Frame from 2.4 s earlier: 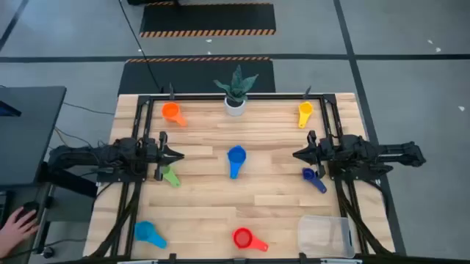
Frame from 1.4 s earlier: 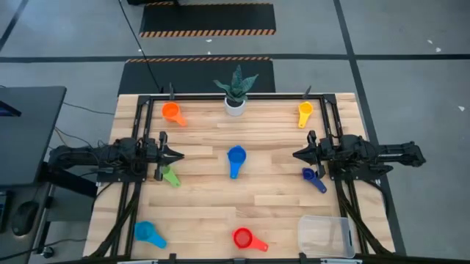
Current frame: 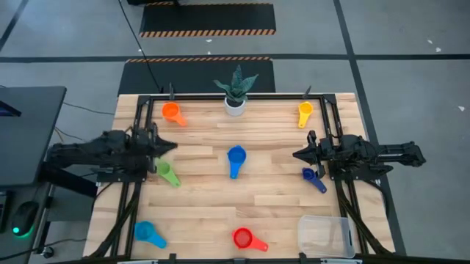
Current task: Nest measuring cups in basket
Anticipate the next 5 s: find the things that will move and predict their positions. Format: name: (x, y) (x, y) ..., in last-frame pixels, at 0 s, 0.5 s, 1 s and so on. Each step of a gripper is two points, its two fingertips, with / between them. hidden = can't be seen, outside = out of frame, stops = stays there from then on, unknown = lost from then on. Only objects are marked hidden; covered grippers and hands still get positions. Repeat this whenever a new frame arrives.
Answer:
orange measuring cup: (173, 114) (173, 114) (173, 114) (173, 114) (173, 114) (174, 113) (176, 115) (184, 124) (192, 134) (200, 142) (196, 143)
robot's left gripper: (178, 143)/(178, 145) (160, 122)/(160, 122) (166, 119)/(169, 121) (170, 110)/(175, 112) (179, 110)/(184, 111) (176, 109)/(181, 109) (178, 107)/(183, 108) (182, 112)/(183, 112) (192, 131)/(193, 131) (210, 144)/(210, 144) (205, 143)/(208, 146)

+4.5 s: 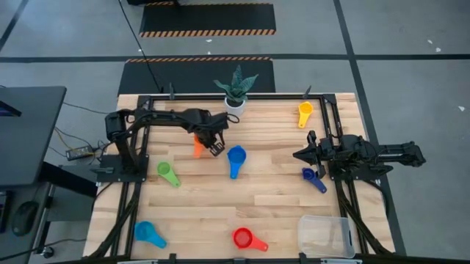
robot's left gripper: (210, 144)/(210, 144) (205, 143)/(208, 146) (209, 135)/(212, 139) (228, 111)/(231, 116) (227, 113)/(230, 119) (199, 111)/(203, 116) (187, 115)/(191, 121) (170, 131)/(174, 135) (164, 138)/(168, 141) stops
robot's right gripper: (293, 155)/(292, 154) (293, 155)/(292, 154) (293, 155)/(292, 154) (293, 155)/(292, 154) (294, 154)/(293, 152) (301, 144)/(300, 143) (294, 136)/(294, 135) (268, 138)/(270, 134) (241, 142)/(245, 138) (237, 151)/(240, 147) (243, 151)/(247, 147)

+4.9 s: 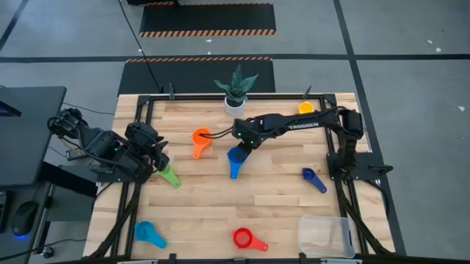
orange measuring cup: (201, 142) (201, 142) (201, 142) (201, 142) (201, 142) (203, 142) (209, 143) (213, 145) stops
blue measuring cup: (236, 160) (237, 161) (236, 158) (216, 132) (207, 136) (201, 139) (207, 141) (212, 143) (212, 142) (214, 141) (217, 140)
robot's left gripper: (164, 138)/(168, 141) (164, 138)/(168, 142) (164, 138)/(168, 142) (161, 136)/(165, 140) (152, 129)/(155, 132) stops
robot's right gripper: (242, 150)/(246, 146) (244, 155)/(247, 152) (240, 150)/(240, 149) (219, 123)/(220, 123) (205, 121)/(205, 121) (204, 132)/(204, 132) (213, 135)/(213, 135) (213, 137)/(216, 135) (213, 136)/(213, 136) (225, 133)/(225, 133) (223, 134)/(224, 133)

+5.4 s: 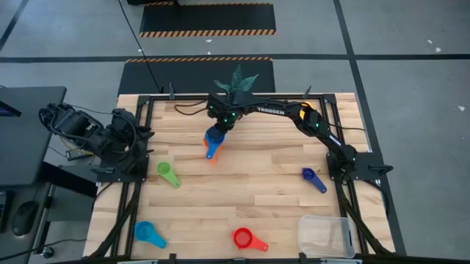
robot's left gripper: (152, 129)/(155, 133) (152, 129)/(155, 133) (152, 129)/(155, 133) (152, 131)/(155, 135) (152, 133)/(155, 137) (151, 138)/(154, 143) (155, 143)/(157, 147) (177, 159)/(178, 164) (217, 200)/(217, 203) (230, 212)/(231, 219) (233, 215)/(233, 223)
robot's right gripper: (219, 134)/(220, 133) (217, 134)/(220, 132) (217, 135)/(219, 133) (217, 135)/(220, 133) (216, 138)/(219, 134) (221, 143)/(221, 142) (237, 137)/(237, 137) (264, 141)/(264, 141) (292, 158)/(292, 157) (300, 172)/(300, 172) (298, 174)/(298, 174)

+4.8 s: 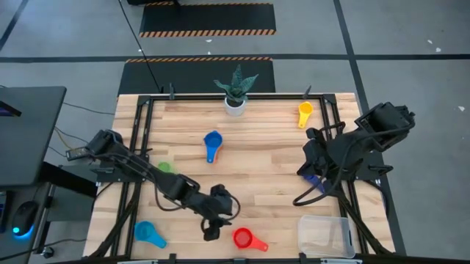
red measuring cup: (248, 240) (248, 240) (248, 240) (244, 236) (242, 232) (230, 213) (223, 193) (216, 173) (209, 153) (213, 151) (216, 149)
robot's left gripper: (232, 215)/(232, 224) (236, 220)/(236, 228) (239, 225)/(240, 233) (242, 226)/(242, 233) (240, 227)/(240, 228) (226, 207)/(226, 207) (210, 173)/(209, 173) (207, 149)/(207, 149) (208, 142)/(208, 142) (216, 138)/(216, 139) (223, 135)/(223, 135)
robot's right gripper: (299, 174)/(299, 174) (297, 172)/(297, 172) (297, 171)/(297, 171) (296, 171)/(296, 170) (296, 171)/(296, 170) (294, 167)/(294, 167) (281, 149)/(281, 148) (252, 139)/(253, 138) (235, 148)/(236, 144) (230, 149)/(231, 144) (231, 152)/(231, 147)

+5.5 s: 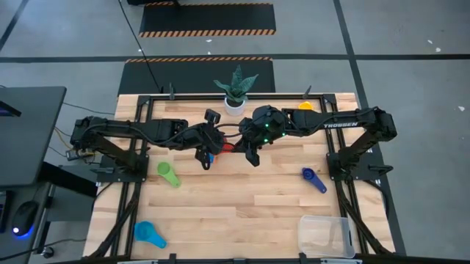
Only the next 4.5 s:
red measuring cup: (220, 147) (221, 142) (222, 137) (215, 129) (203, 121) (208, 109) (210, 120) (211, 129) (212, 134) (213, 139)
robot's left gripper: (224, 134)/(224, 134) (225, 132)/(223, 138) (220, 124)/(218, 130) (202, 106)/(205, 113) (175, 94)/(181, 102) (165, 93)/(172, 101) stops
robot's right gripper: (231, 151)/(231, 150) (231, 151)/(231, 150) (231, 148)/(231, 147) (231, 138)/(231, 138) (206, 135)/(206, 134) (209, 117)/(209, 117) (210, 125)/(210, 125) (209, 136)/(209, 136) (210, 141)/(210, 141) (210, 141)/(212, 142)

